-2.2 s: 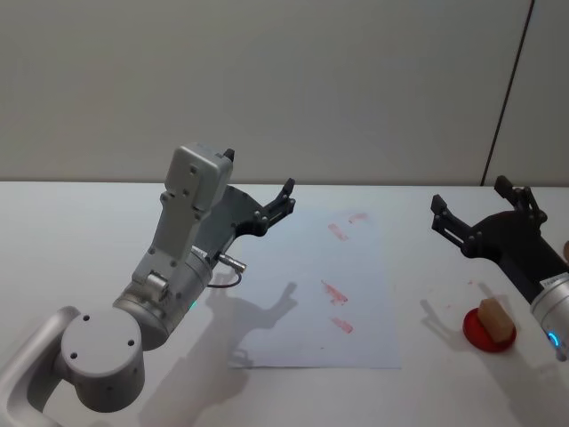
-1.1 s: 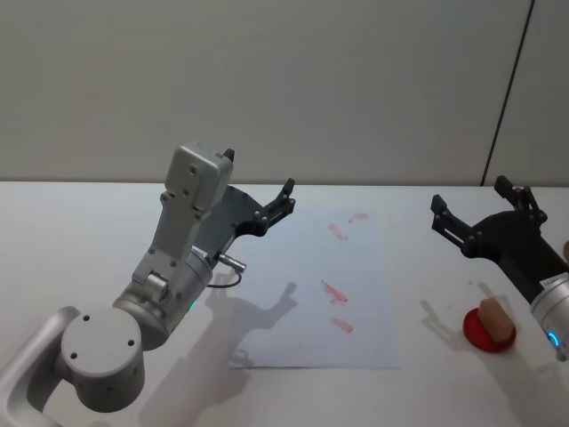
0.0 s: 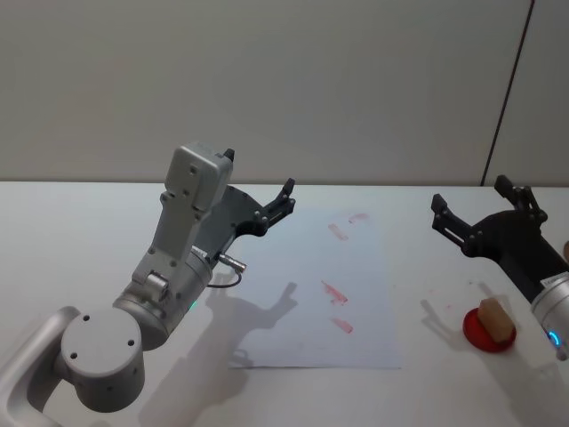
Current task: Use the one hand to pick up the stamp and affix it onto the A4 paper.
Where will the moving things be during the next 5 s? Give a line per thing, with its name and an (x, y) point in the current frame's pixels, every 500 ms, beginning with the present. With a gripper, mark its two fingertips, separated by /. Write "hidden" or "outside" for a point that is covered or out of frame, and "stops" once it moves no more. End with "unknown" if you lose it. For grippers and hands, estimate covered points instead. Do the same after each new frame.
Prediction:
wooden stamp block: (495, 321) (495, 321) (495, 321) (495, 321) (495, 321) (495, 321) (495, 321) (493, 321) (492, 303) (474, 267) (424, 263)
robot's right gripper: (435, 204)/(494, 185) (470, 231)/(531, 216) (503, 286)/(565, 273) (493, 312)/(552, 298) (472, 326)/(528, 311) (464, 332)/(519, 317) (470, 330)/(505, 321) (482, 329)/(494, 325) (483, 316)/(495, 313) (469, 270)/(482, 266) (412, 265)/(424, 260)

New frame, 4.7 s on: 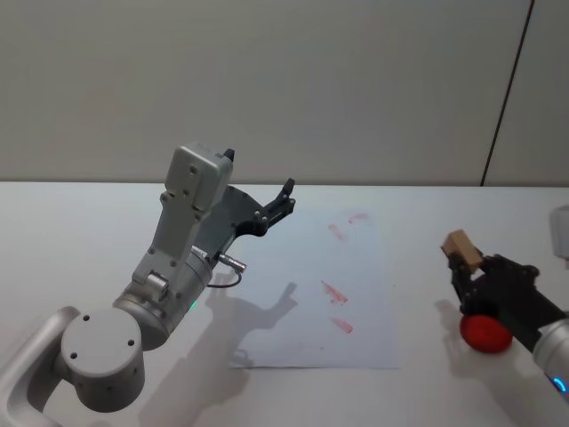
wooden stamp block: (461, 252) (399, 270) (369, 295) (363, 308) (366, 310) (371, 311) (357, 286) (354, 240) (414, 246) (459, 259) (481, 283)
robot's right gripper: (450, 262)/(463, 257) (387, 279)/(398, 273) (360, 310)/(370, 302) (356, 320)/(366, 313) (361, 327)/(371, 321) (365, 325)/(375, 319) (349, 296)/(360, 290) (347, 251)/(359, 246) (405, 249)/(417, 244) (459, 269)/(472, 265) (488, 297)/(501, 294)

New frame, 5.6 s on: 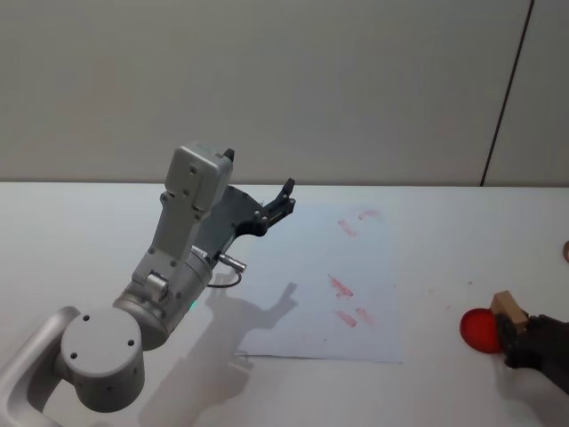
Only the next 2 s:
wooden stamp block: (509, 312) (506, 317) (506, 325) stops
robot's right gripper: (498, 323)/(511, 320) (496, 329)/(509, 325) (488, 331)/(514, 323) (476, 335)/(526, 320) (471, 331)/(527, 315)

